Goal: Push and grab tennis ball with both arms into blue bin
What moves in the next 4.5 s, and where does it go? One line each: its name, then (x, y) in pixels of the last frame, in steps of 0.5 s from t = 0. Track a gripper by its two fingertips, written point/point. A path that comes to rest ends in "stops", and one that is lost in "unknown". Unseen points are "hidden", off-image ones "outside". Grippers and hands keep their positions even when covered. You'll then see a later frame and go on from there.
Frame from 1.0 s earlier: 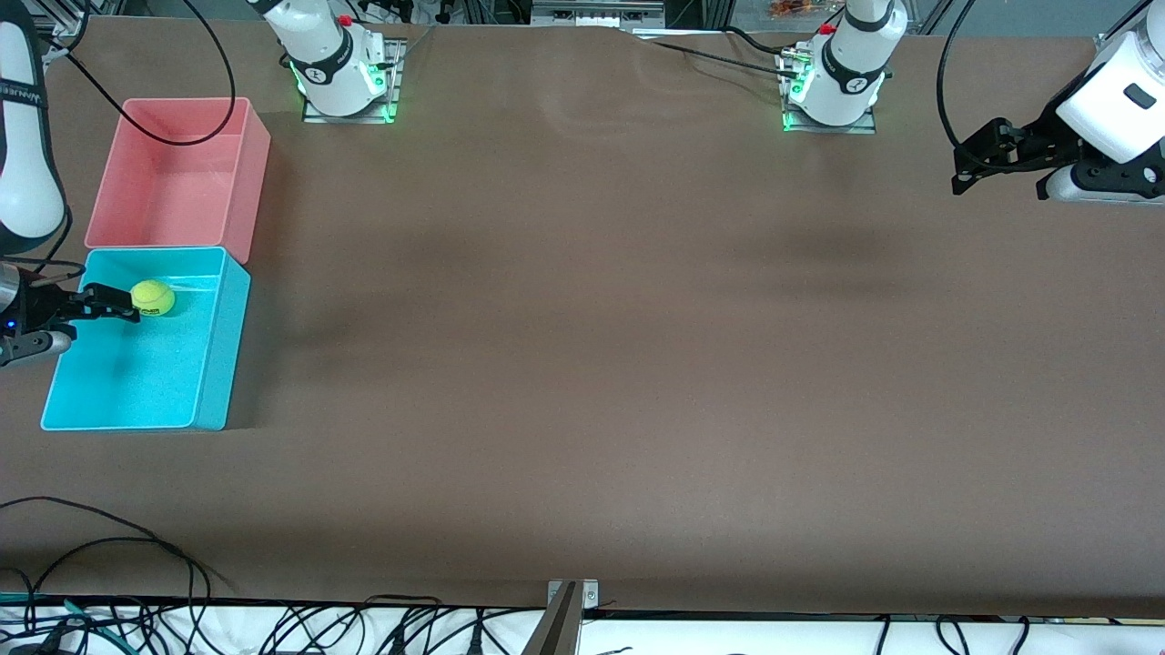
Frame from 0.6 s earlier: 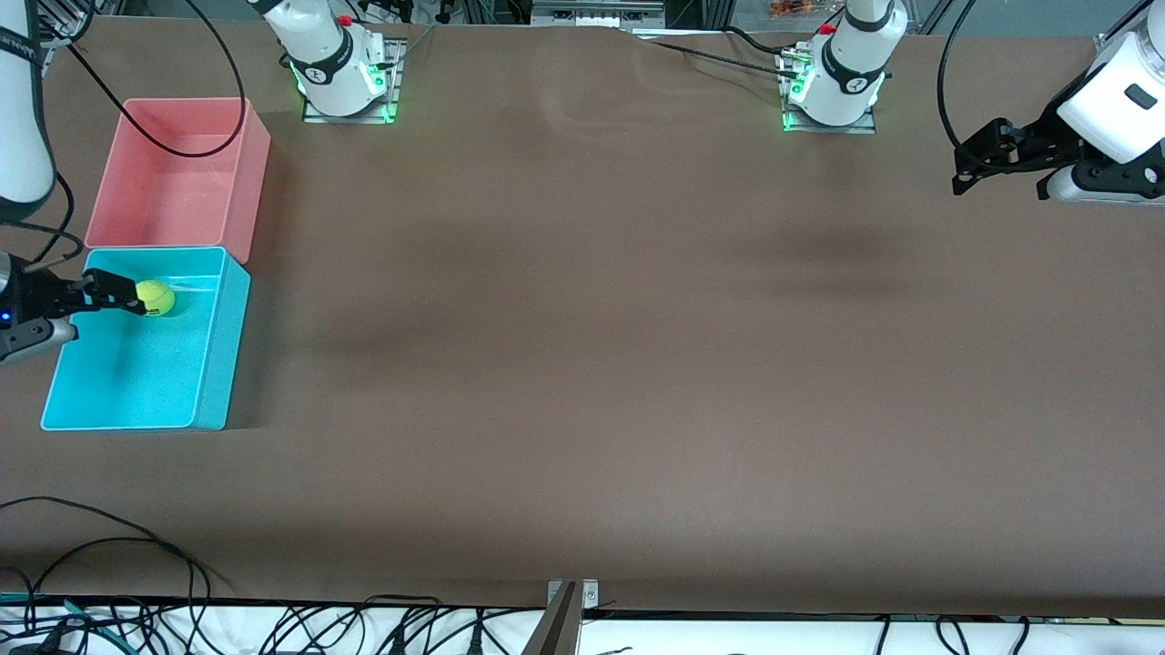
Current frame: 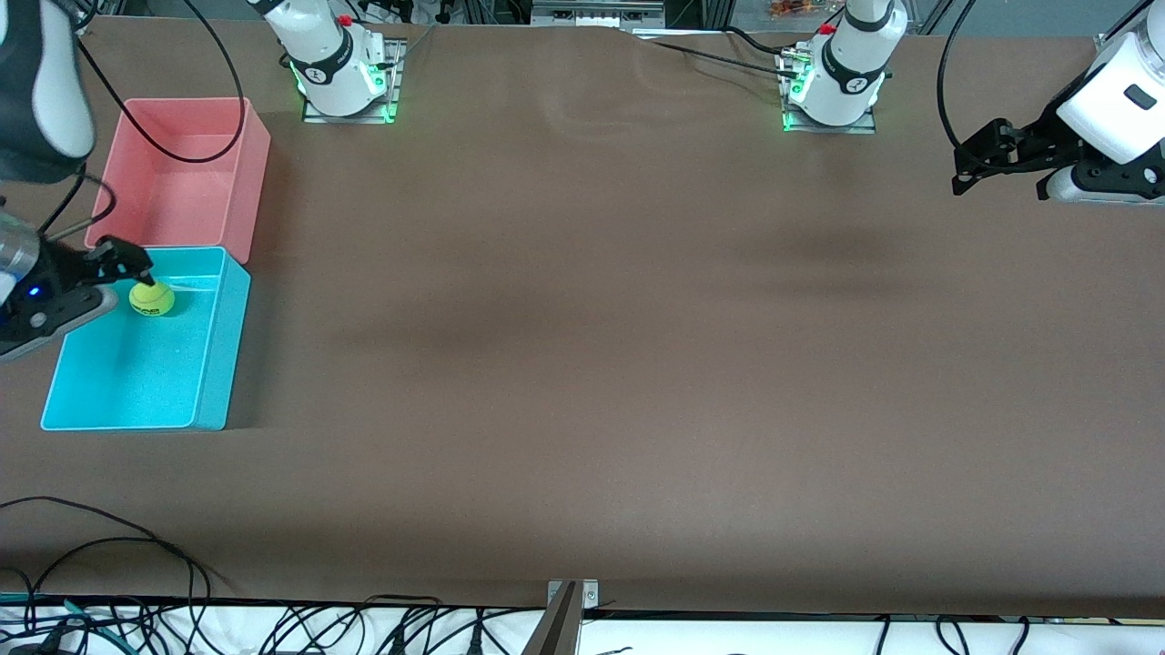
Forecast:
robot's right gripper: (79, 315)/(146, 281) (87, 295)/(157, 263) (113, 294)/(182, 268) (110, 290)/(183, 276) (93, 267)/(167, 263) (75, 243)/(146, 242) stops

